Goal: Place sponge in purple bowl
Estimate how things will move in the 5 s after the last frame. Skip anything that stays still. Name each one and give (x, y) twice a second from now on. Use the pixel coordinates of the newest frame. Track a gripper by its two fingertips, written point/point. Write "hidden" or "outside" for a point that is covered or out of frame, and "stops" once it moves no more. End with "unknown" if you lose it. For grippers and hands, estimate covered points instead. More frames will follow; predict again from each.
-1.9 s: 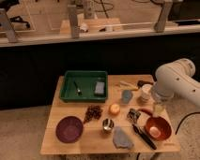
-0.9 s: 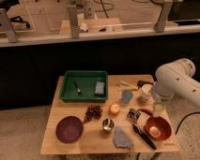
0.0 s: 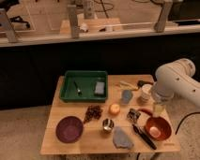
robot's right gripper: (154, 117)/(148, 94) (144, 111)/(135, 89) (121, 100)/(109, 81) (105, 91)/(90, 77) (105, 90)/(89, 78) (102, 88)/(85, 79) (104, 88)/(87, 81) (104, 88)/(86, 82) (102, 88)/(84, 83) (101, 92)/(84, 87) (101, 93)/(85, 89)

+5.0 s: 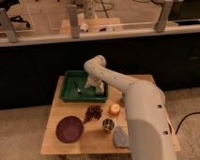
blue-grey sponge: (100, 88) (100, 88) (100, 88) (99, 88) (95, 87) (91, 86) (90, 84) (86, 85) (83, 86) (81, 91) (80, 100)
green plastic tray: (84, 87) (85, 87) (85, 87) (84, 87) (82, 86) (80, 86) stops
black-handled fork: (78, 88) (78, 88) (78, 88) (78, 88) (75, 88) (73, 87) stops
robot's right gripper: (101, 93)/(85, 89) (102, 93)/(86, 89) (102, 94)/(86, 89) (100, 94)/(88, 90) (94, 92)/(91, 91) (90, 89)/(89, 89) (88, 87)/(87, 86) (84, 85)/(83, 85) (80, 88)/(79, 87) (80, 88)/(79, 87) (78, 94)/(77, 94)

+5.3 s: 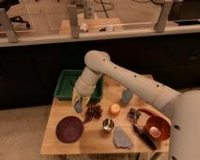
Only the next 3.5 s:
blue-grey sponge: (79, 106) (74, 115) (68, 125) (63, 134) (65, 131) stops
robot's right gripper: (76, 107)/(74, 107) (70, 131)/(68, 131) (59, 150)/(57, 150) (59, 138)/(57, 138) (61, 131)/(60, 132) (62, 132)/(61, 133) (68, 132)/(56, 135) (74, 129)/(51, 135)

